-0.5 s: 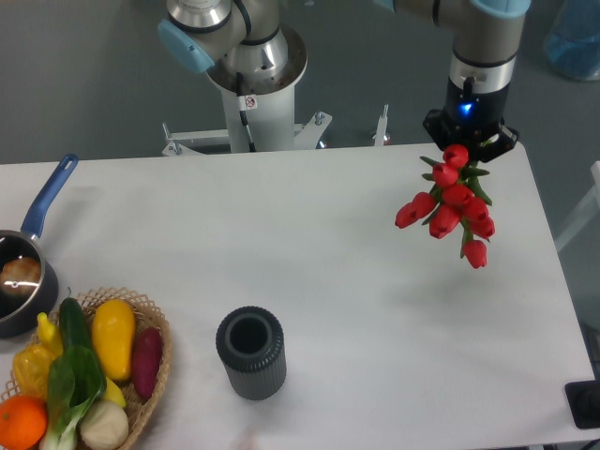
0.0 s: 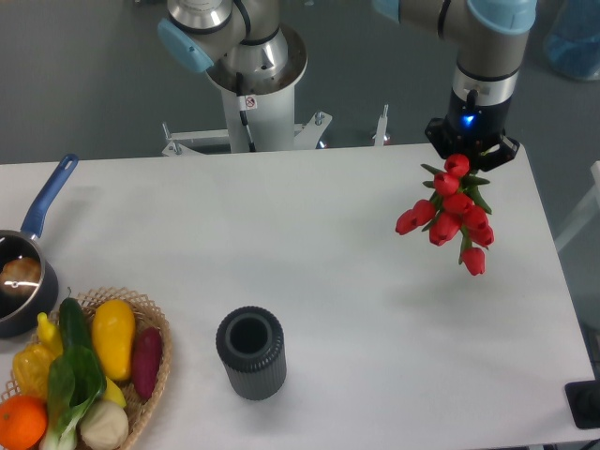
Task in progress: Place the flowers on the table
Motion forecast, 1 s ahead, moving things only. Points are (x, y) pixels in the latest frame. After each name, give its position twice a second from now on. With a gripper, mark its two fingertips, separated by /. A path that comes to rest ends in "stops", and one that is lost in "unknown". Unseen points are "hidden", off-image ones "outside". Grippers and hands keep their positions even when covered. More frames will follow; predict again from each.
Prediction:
red tulip bouquet: (453, 211) (420, 236) (352, 275)
black robot gripper: (457, 166)/(468, 171) (425, 193)/(435, 198) (382, 205)/(425, 224)

